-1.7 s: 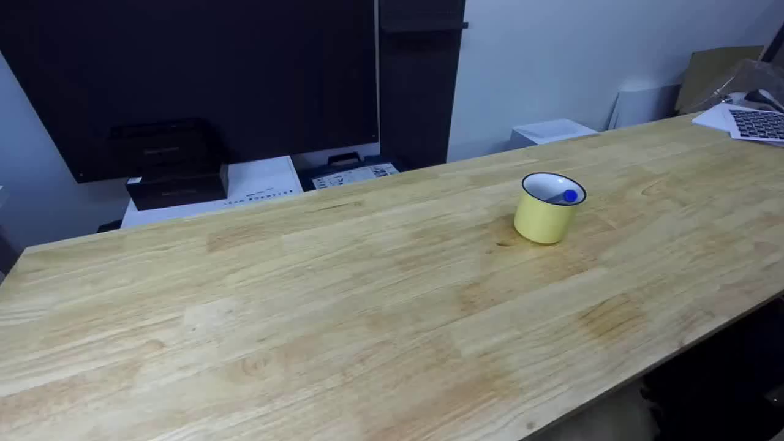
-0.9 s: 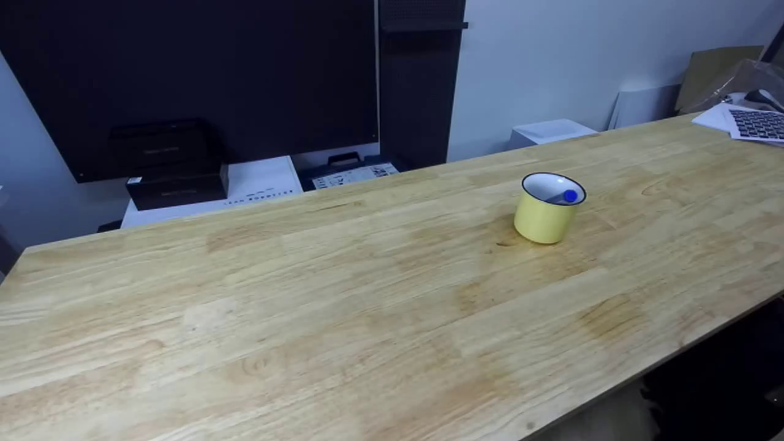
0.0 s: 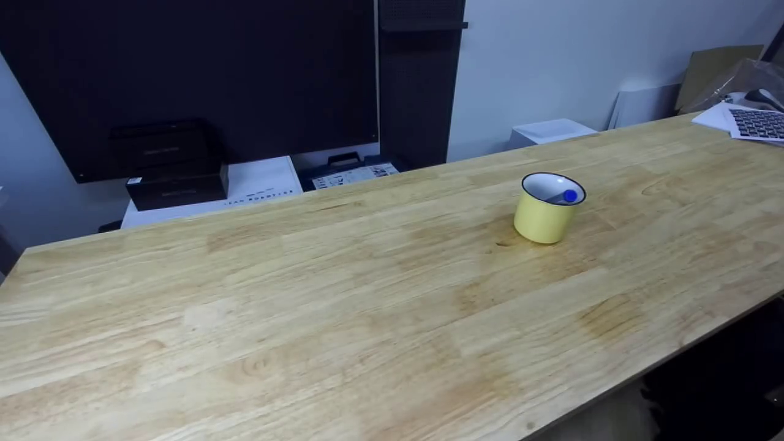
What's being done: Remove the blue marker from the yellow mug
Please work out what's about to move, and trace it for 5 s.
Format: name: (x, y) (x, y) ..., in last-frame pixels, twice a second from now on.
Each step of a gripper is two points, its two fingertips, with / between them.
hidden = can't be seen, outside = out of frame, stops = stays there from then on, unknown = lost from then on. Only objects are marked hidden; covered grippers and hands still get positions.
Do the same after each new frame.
gripper: outside outside outside outside (715, 28)/(660, 23) (653, 99)/(607, 105) (589, 130)/(547, 140) (587, 136)/(544, 147) (573, 164)/(532, 177) (577, 185)/(536, 199) (589, 201)/(552, 214)

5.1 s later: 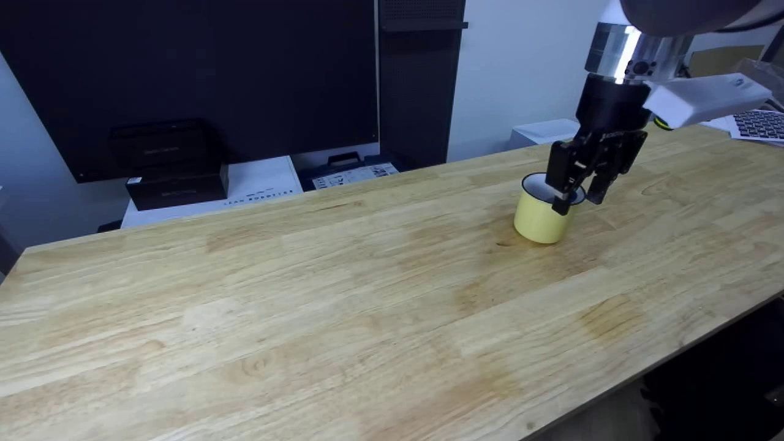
gripper: (593, 200)/(561, 211) (603, 190)/(593, 193) (597, 189)/(597, 189) (590, 173)/(574, 179) (597, 161)/(566, 171) (626, 172)/(596, 183) (640, 187)/(612, 198) (637, 181)/(611, 194) (613, 173)/(590, 186) (586, 170)/(563, 182) (582, 174)/(561, 186)

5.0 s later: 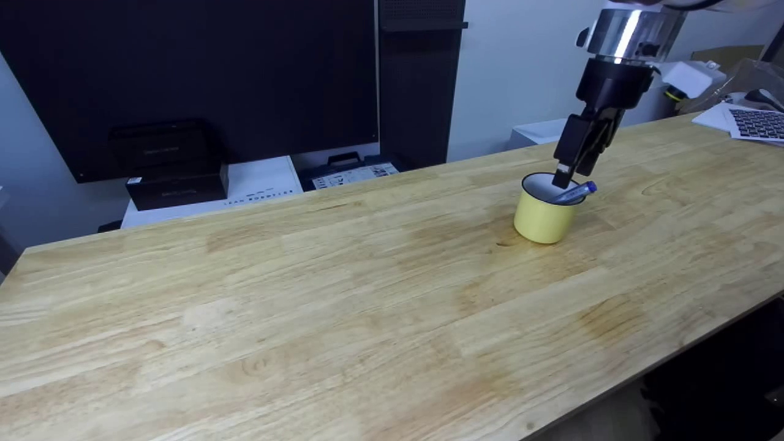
blue marker: (561, 198) (561, 201) (564, 200) (571, 173) (612, 113) (680, 93) (722, 134) (682, 152) (625, 169) (600, 184) (575, 199)
gripper: (582, 174)/(561, 186) (578, 190)/(568, 196) (581, 193)/(575, 196) (591, 165)/(584, 167) (639, 96)/(631, 97) (715, 81)/(706, 82) (753, 123)/(744, 126) (711, 144)/(702, 147) (648, 162)/(639, 166) (598, 176)/(592, 180) (582, 184)/(570, 190)

